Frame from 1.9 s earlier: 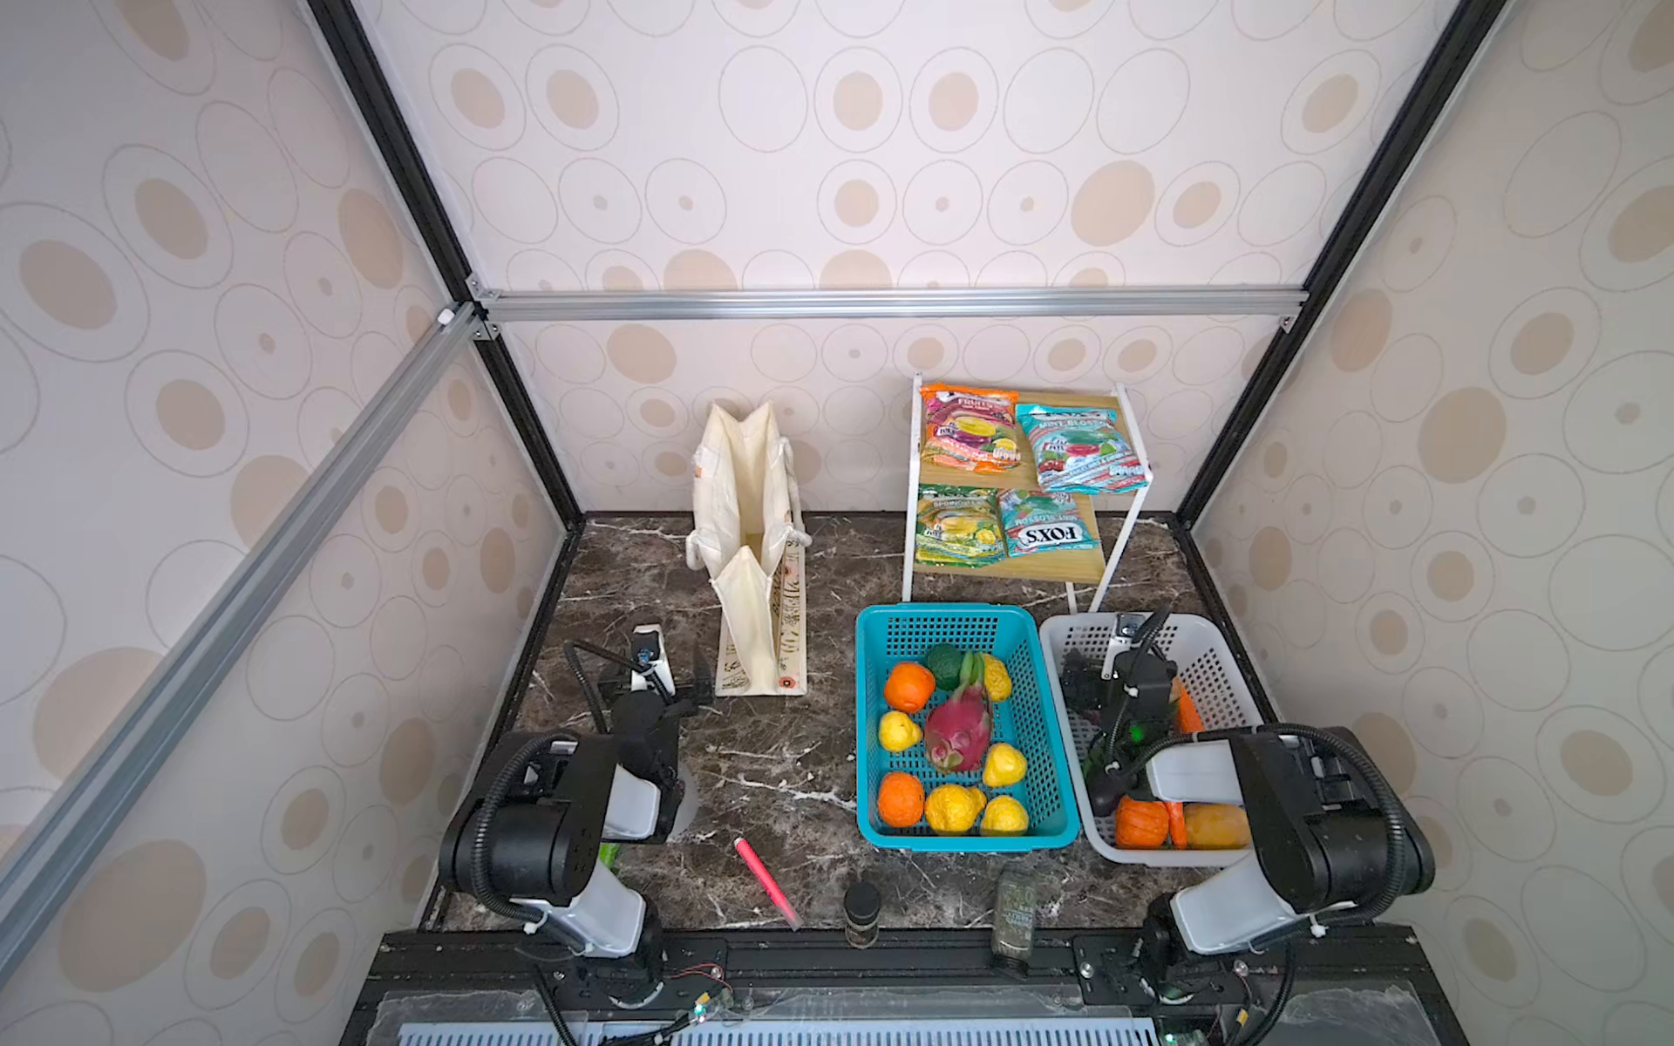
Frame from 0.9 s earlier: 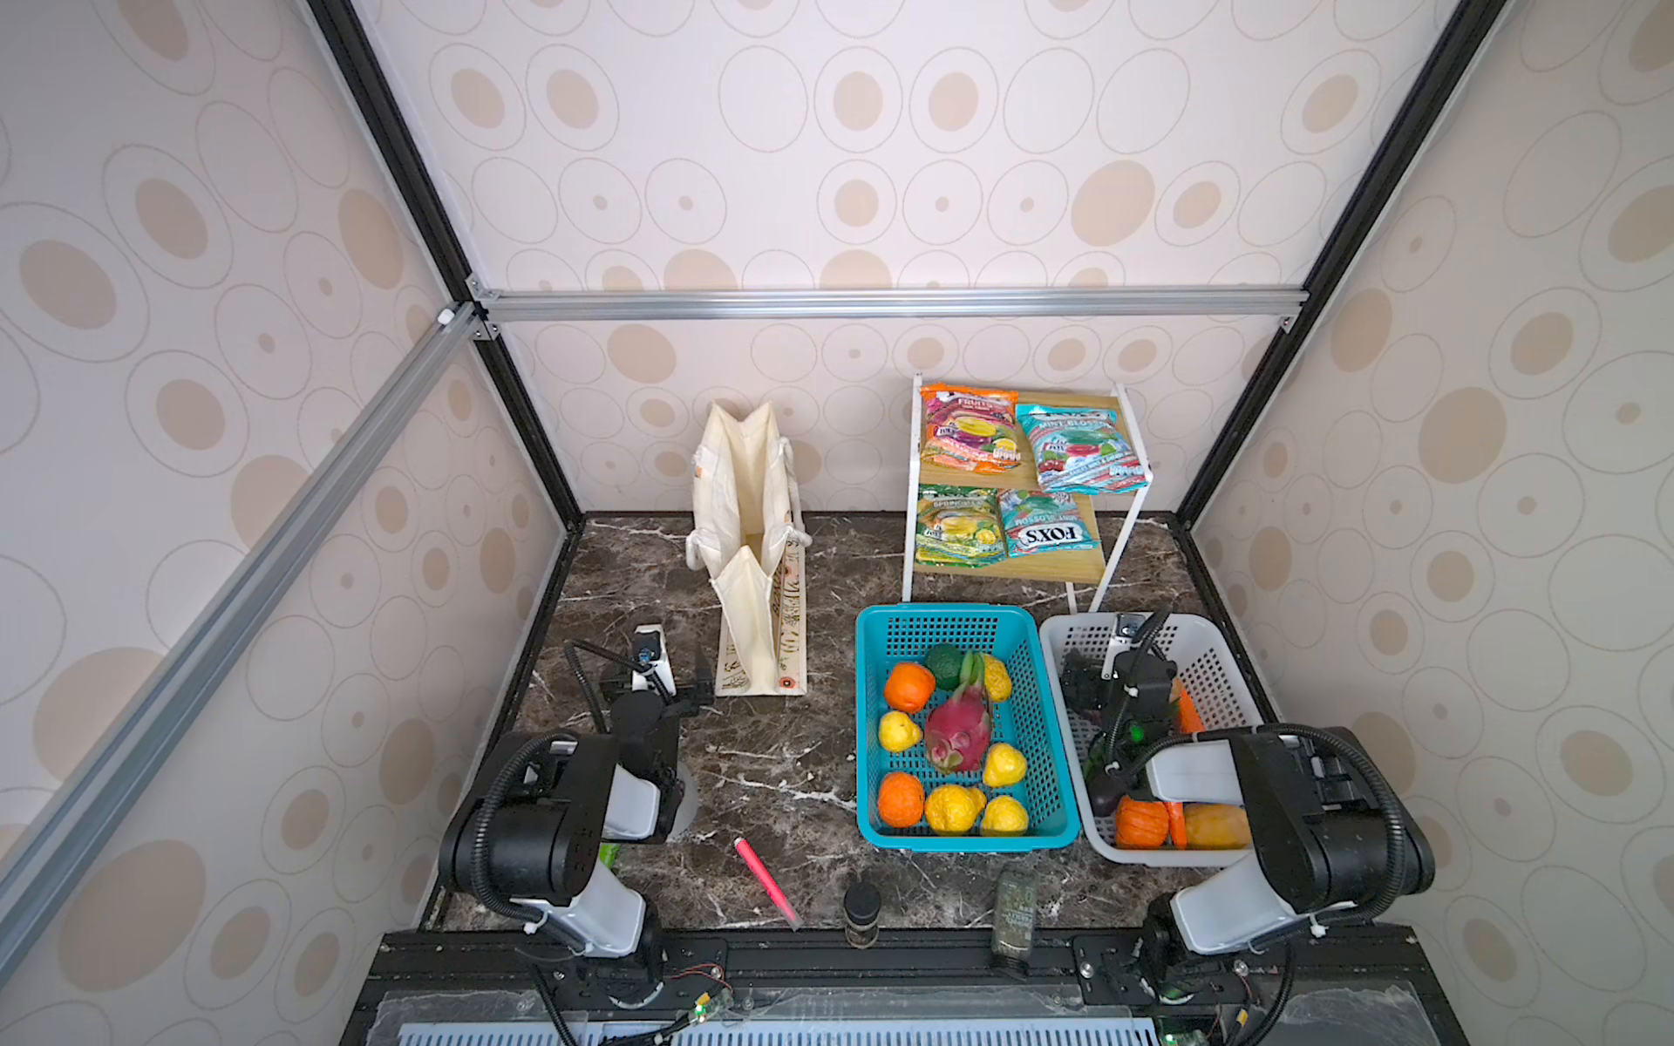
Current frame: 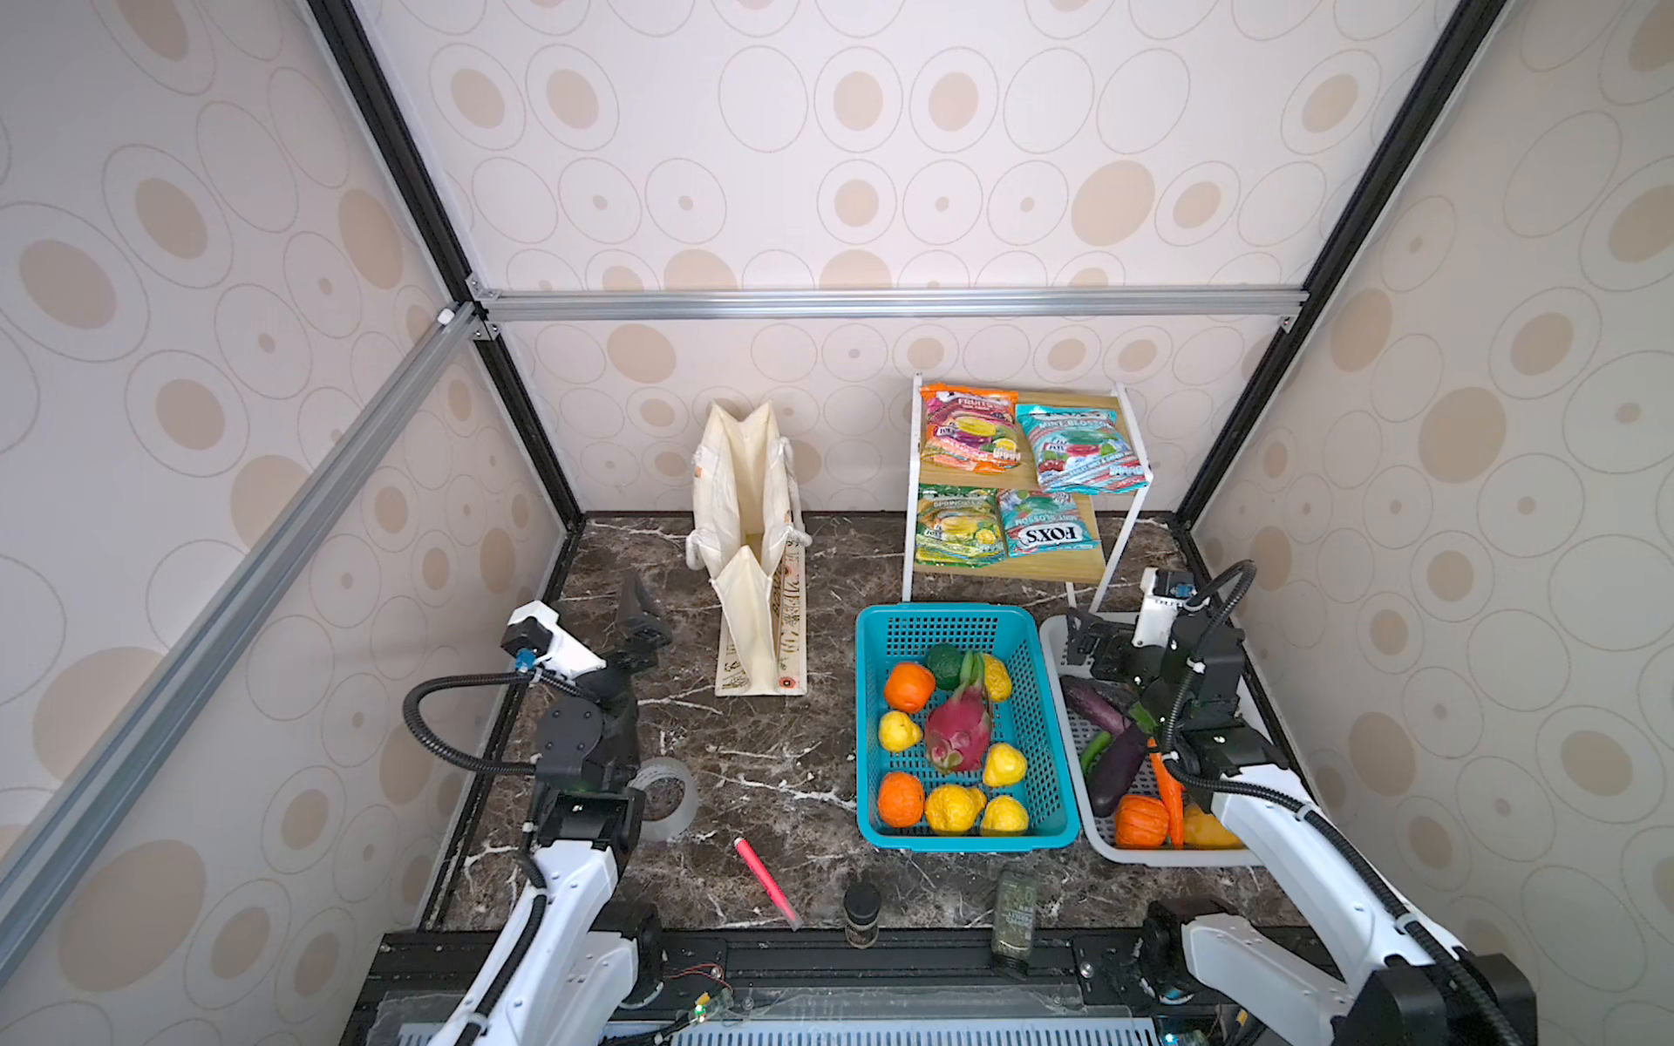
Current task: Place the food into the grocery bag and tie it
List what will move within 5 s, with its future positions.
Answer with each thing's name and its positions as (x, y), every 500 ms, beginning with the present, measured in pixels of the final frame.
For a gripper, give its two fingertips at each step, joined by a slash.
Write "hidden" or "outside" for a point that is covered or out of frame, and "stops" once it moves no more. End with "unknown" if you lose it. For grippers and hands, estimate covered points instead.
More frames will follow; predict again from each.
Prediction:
cream cloth grocery bag: (751, 544) (751, 544) (751, 544) (755, 556) (753, 567) (751, 571) (750, 578) (750, 587) (765, 606) (775, 623) (782, 627)
robot's left gripper: (563, 603)/(631, 574) (663, 469)/(739, 456) (759, 477)/(806, 483) (778, 532)/(798, 536) (718, 461)/(781, 458) (688, 532)/(721, 525) (693, 557)/(728, 549) (700, 542)/(702, 541) (662, 561)/(664, 561) (690, 587)/(691, 587) (696, 587)/(697, 587)
robot's right gripper: (1073, 610)/(1137, 618) (991, 599)/(1046, 587) (951, 610)/(1005, 591) (947, 614)/(999, 594) (894, 613)/(949, 592) (801, 566)/(860, 555) (770, 554)/(825, 551) (790, 557)/(791, 557) (872, 570)/(873, 570) (860, 607)/(891, 599) (952, 631)/(1021, 620)

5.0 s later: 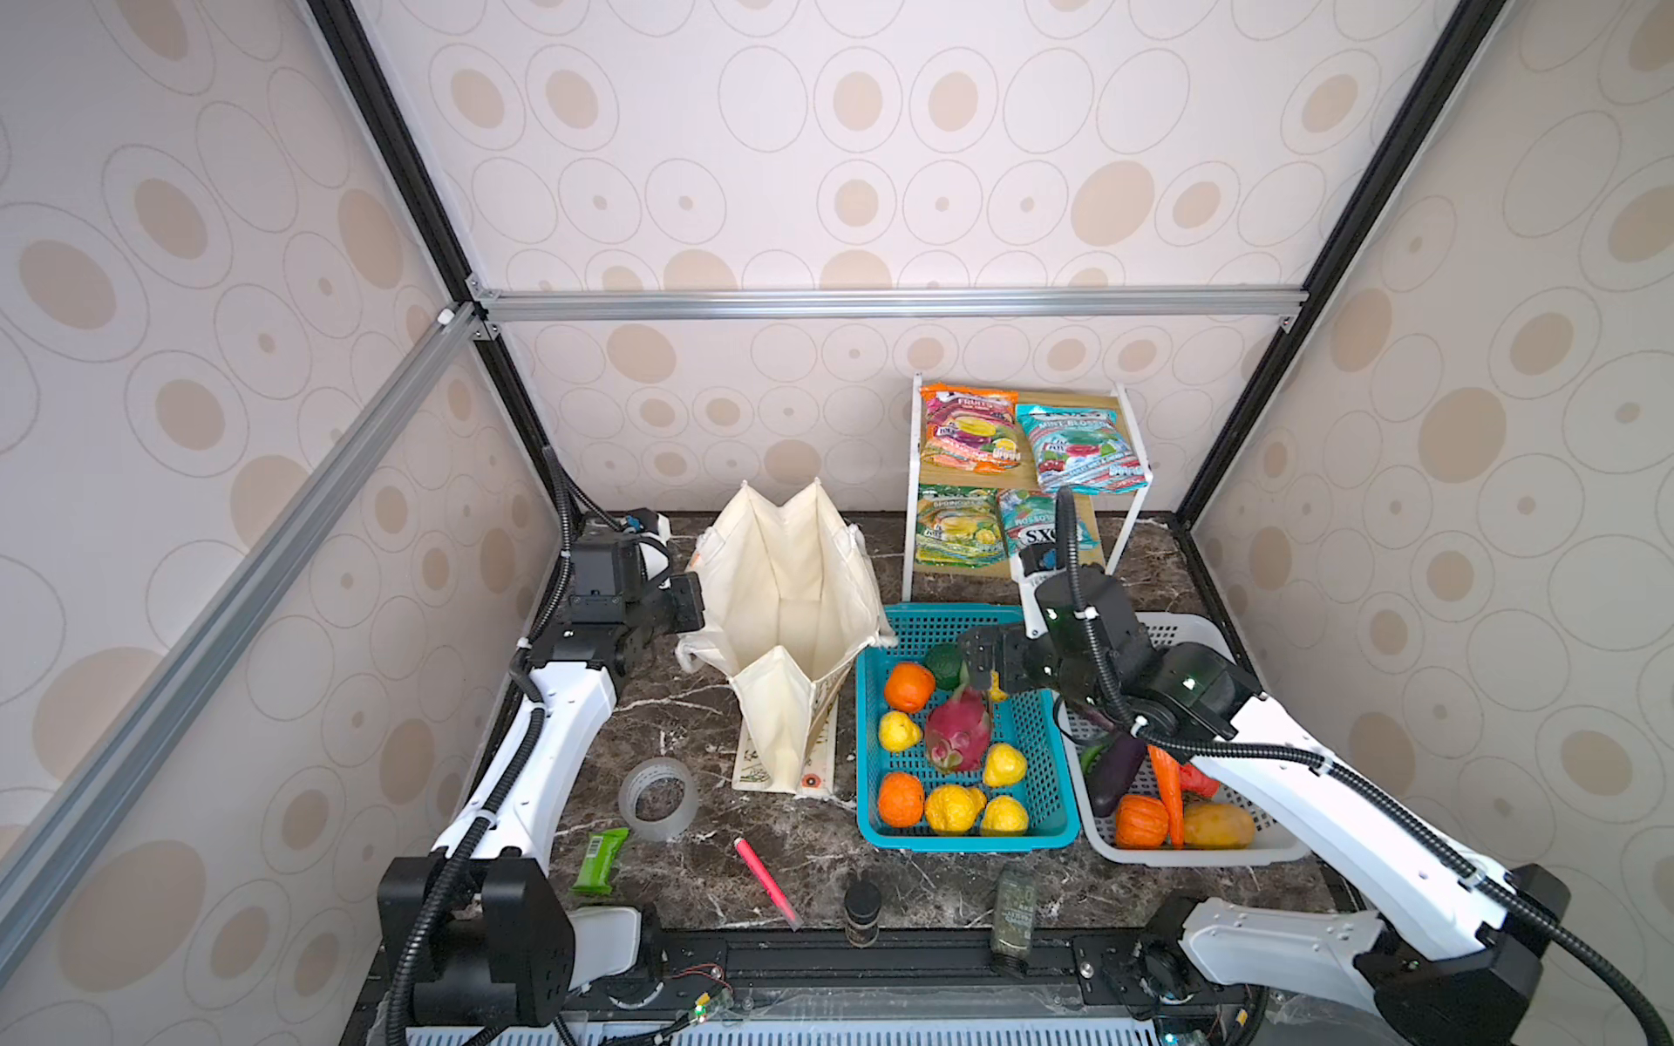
pink dragon fruit: (960, 722) (960, 722) (960, 722) (964, 710) (978, 689) (899, 605) (800, 545) (787, 611) (785, 642) stops
robot's right gripper: (959, 638)/(1028, 628) (944, 715)/(1007, 714) (929, 723)/(989, 726) (925, 717)/(979, 722) (948, 702)/(999, 704) (924, 605)/(974, 599) (770, 550)/(821, 534) (763, 632)/(810, 612) (765, 671)/(810, 651) (745, 663)/(802, 637) (742, 578)/(810, 550)

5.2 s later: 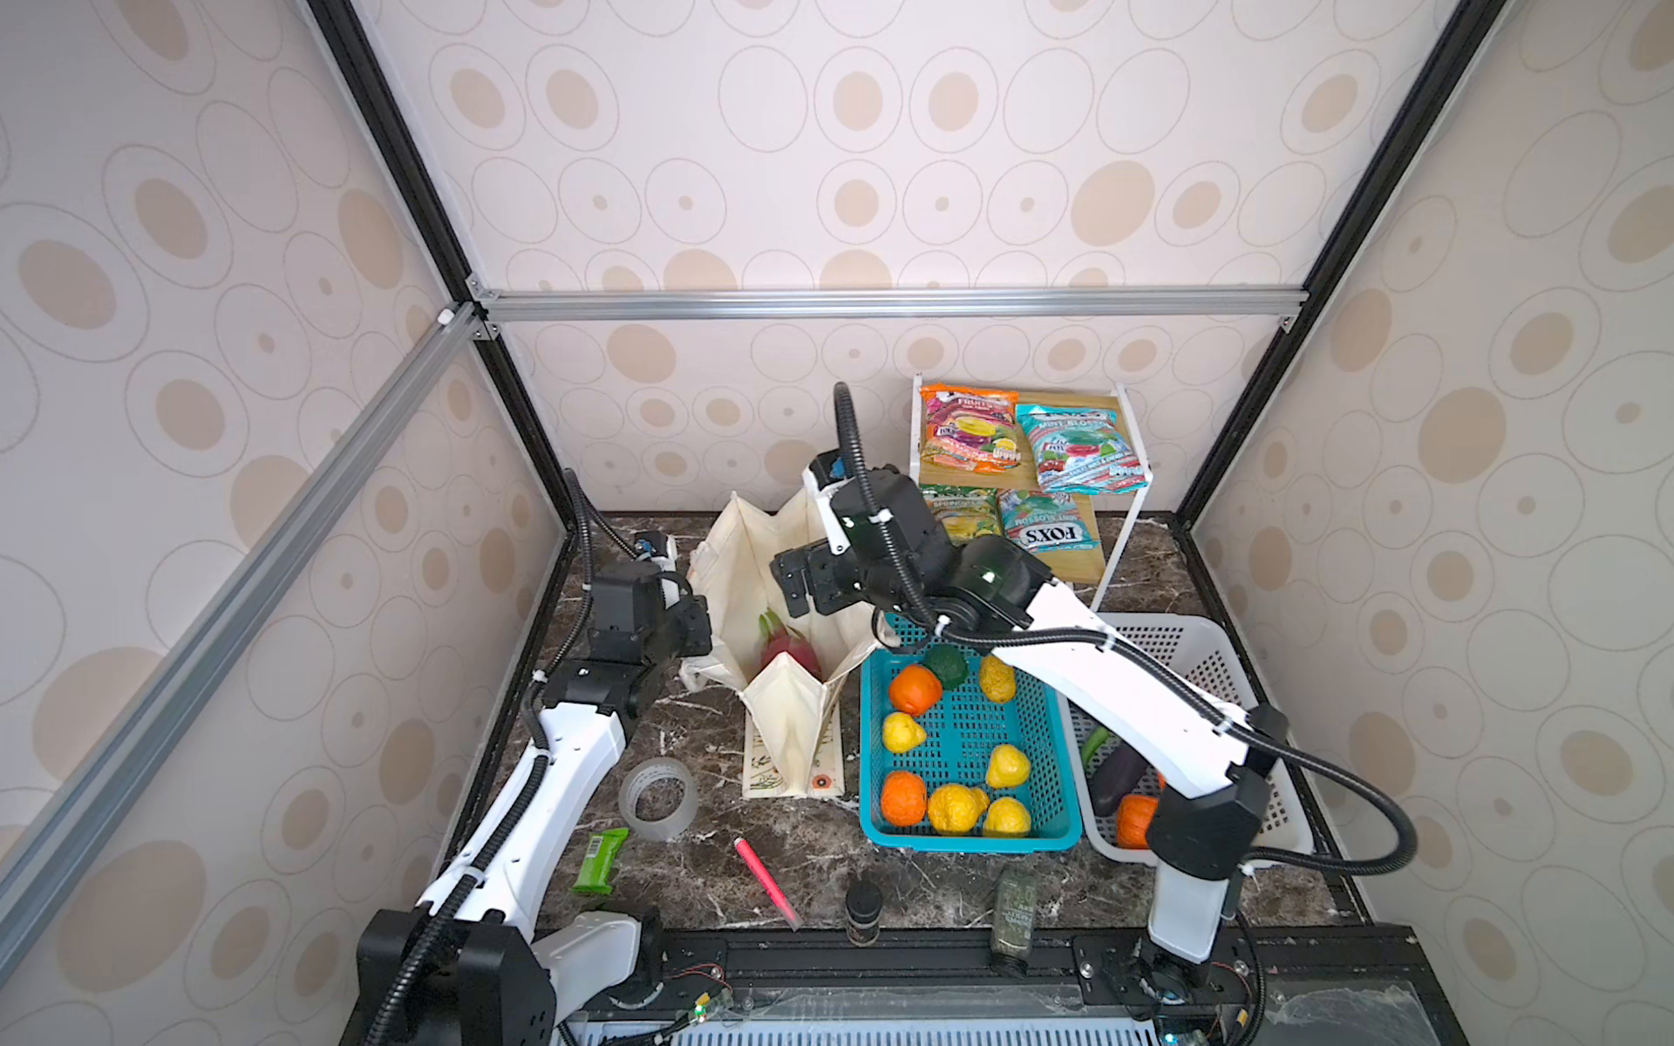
small yellow lemon: (902, 732) (902, 732) (902, 732) (902, 732) (902, 732) (905, 740) (917, 738) (923, 735) (918, 737) (936, 701) (887, 575)
robot's right gripper: (771, 564)/(843, 536) (919, 579)/(988, 564) (957, 661)/(1018, 660) (919, 697)/(966, 696) (897, 720)/(927, 714) (880, 740)/(912, 724) (898, 745)/(931, 725) (906, 742)/(939, 725) (901, 744)/(927, 732) (918, 705)/(945, 693) (870, 584)/(900, 568)

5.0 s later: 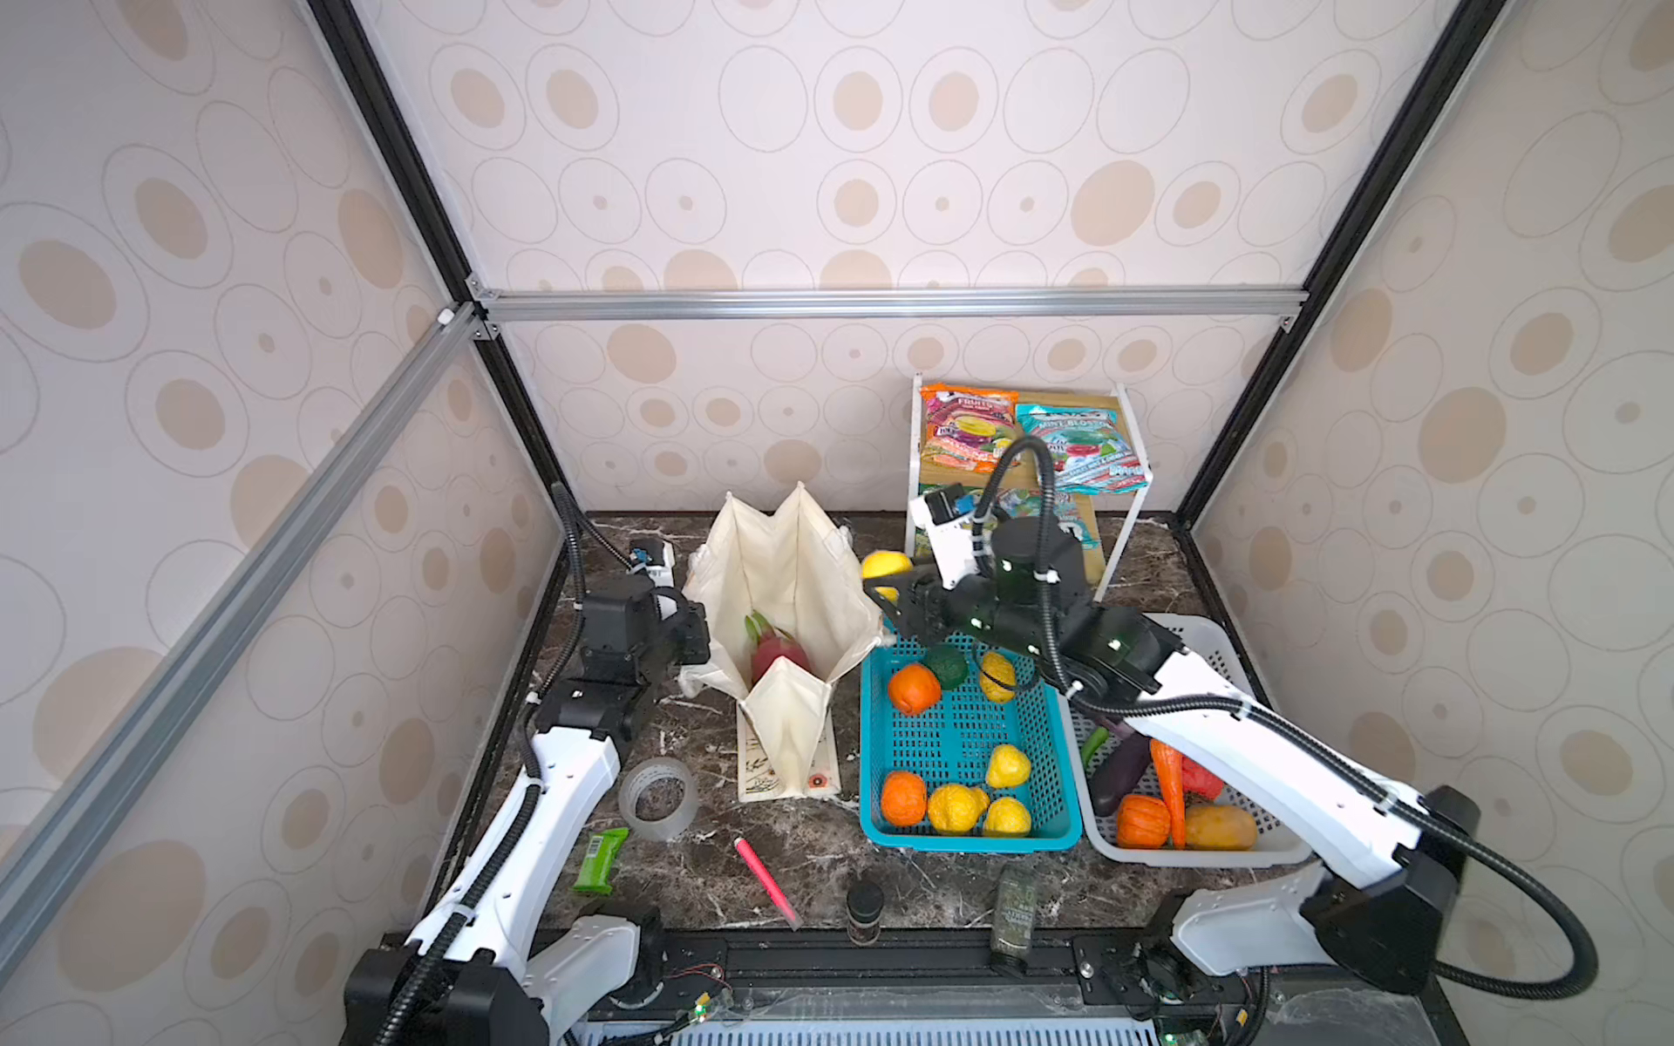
small yellow lemon: (887, 575) (818, 615) (776, 639) stops
large golden-yellow fruit: (957, 808) (957, 808) (957, 808) (957, 808) (957, 808) (956, 809) (955, 810) (961, 794) (968, 777) stops
robot's right gripper: (871, 584)/(900, 568) (747, 626)/(775, 610) (749, 652)/(786, 632) (733, 625)/(792, 592) (878, 658)/(945, 628) (942, 757)/(996, 734) (941, 815)/(990, 793) (935, 796)/(968, 783) (932, 748)/(971, 743) (934, 756)/(983, 737) (944, 797)/(991, 759)

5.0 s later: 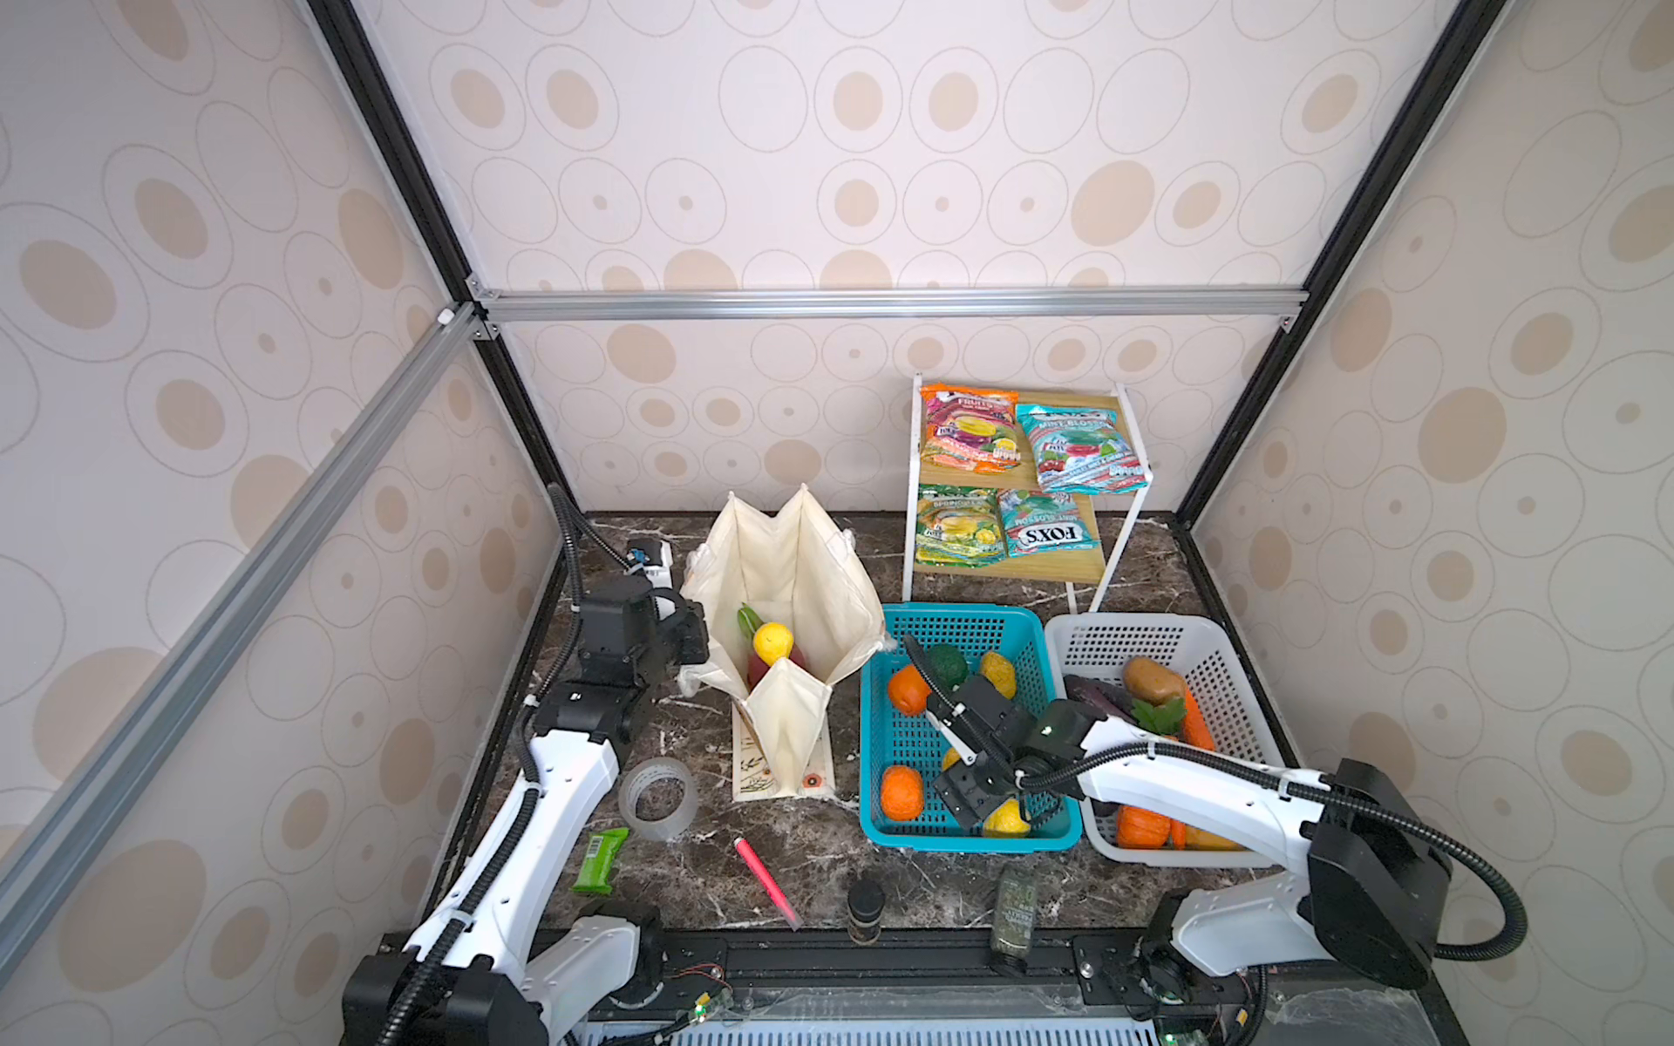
robot's right gripper: (944, 797)/(991, 759) (945, 792)/(985, 757) (932, 777)/(972, 750) (938, 776)/(982, 747) (949, 772)/(980, 755) (952, 739)/(986, 724) (967, 799)/(999, 786) (934, 806)/(966, 796) (929, 747)/(969, 733) (931, 759)/(973, 731) (923, 749)/(956, 726)

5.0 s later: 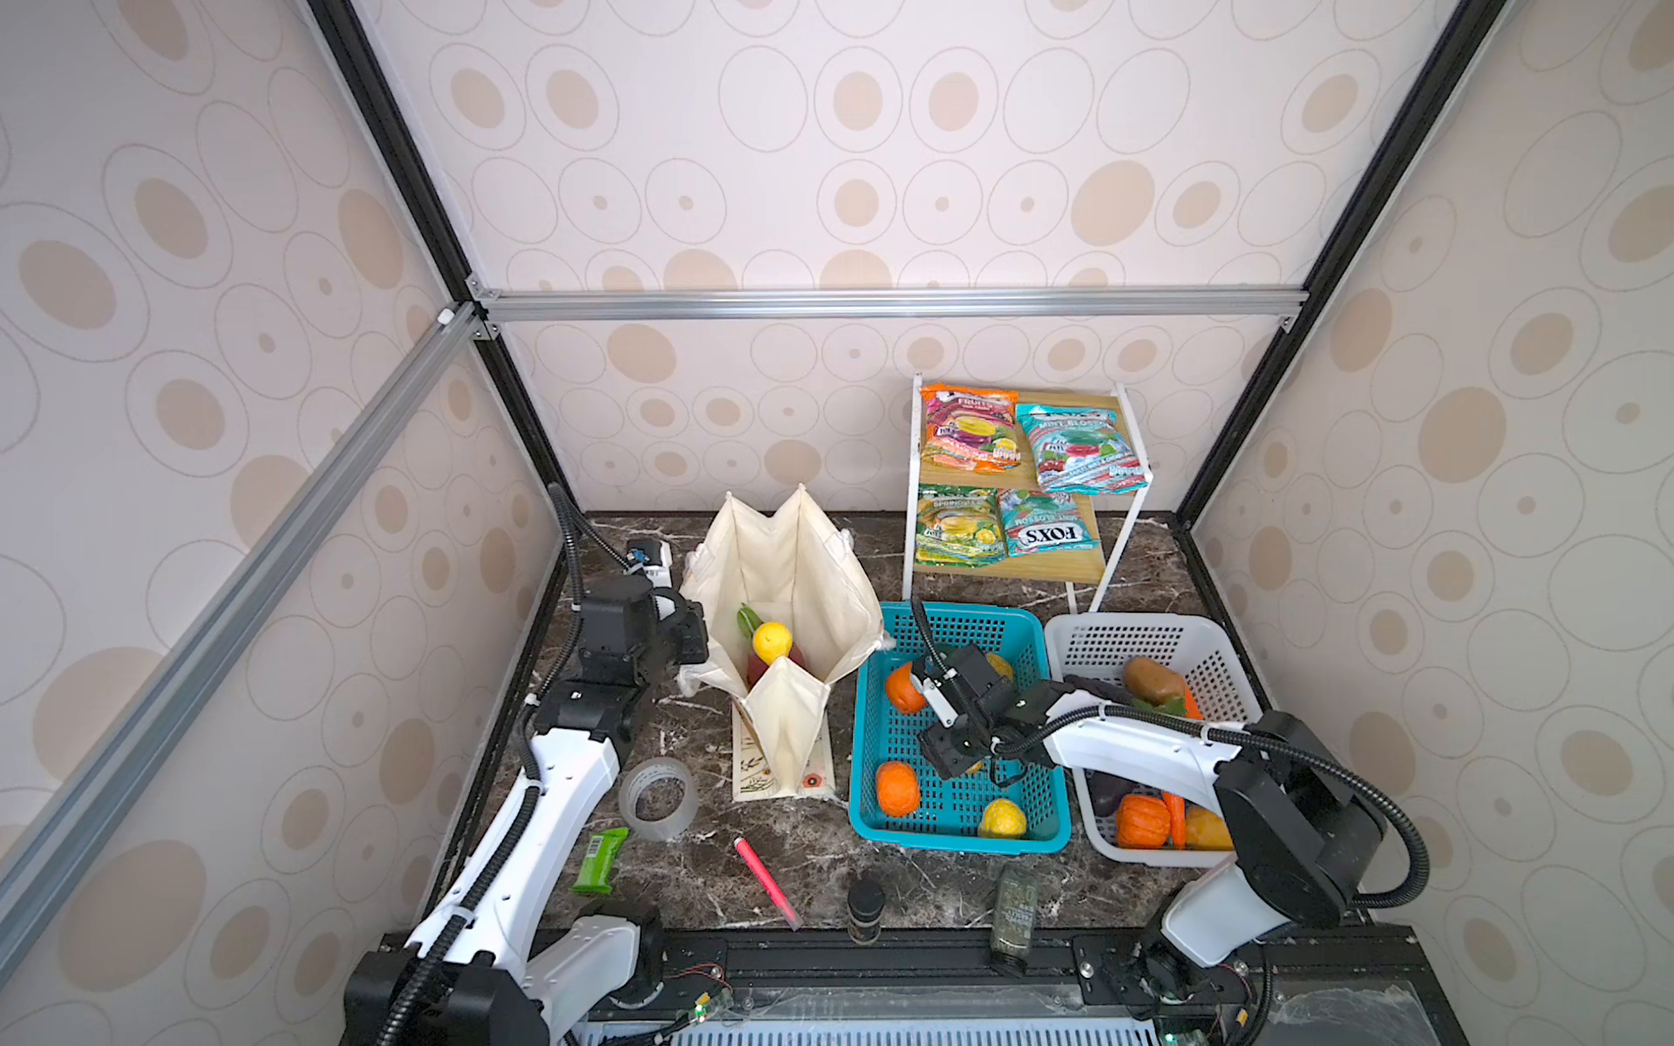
small yellow lemon: (772, 641) (772, 641) (778, 644) (805, 660) (811, 672) hidden hidden hidden hidden hidden hidden
large golden-yellow fruit: (960, 751) (923, 670) (810, 595) (744, 623) (740, 628) (737, 621) (723, 586) (740, 596) (756, 607) stops
robot's left gripper: (689, 605)/(691, 605) (689, 605)/(691, 605) (691, 605)/(693, 605) (691, 605)/(693, 605) (691, 604)/(693, 604) (688, 603)/(689, 603) (667, 552)/(669, 552) (686, 593)/(688, 593) stops
robot's right gripper: (923, 749)/(956, 726) (919, 671)/(955, 651) (777, 603)/(813, 583) (754, 652)/(794, 630) (767, 606)/(831, 578) (831, 628)/(862, 619) (862, 594)/(862, 594) (836, 611)/(888, 599) (958, 431)/(1025, 435) (976, 427)/(1021, 434) (983, 447)/(1024, 456)

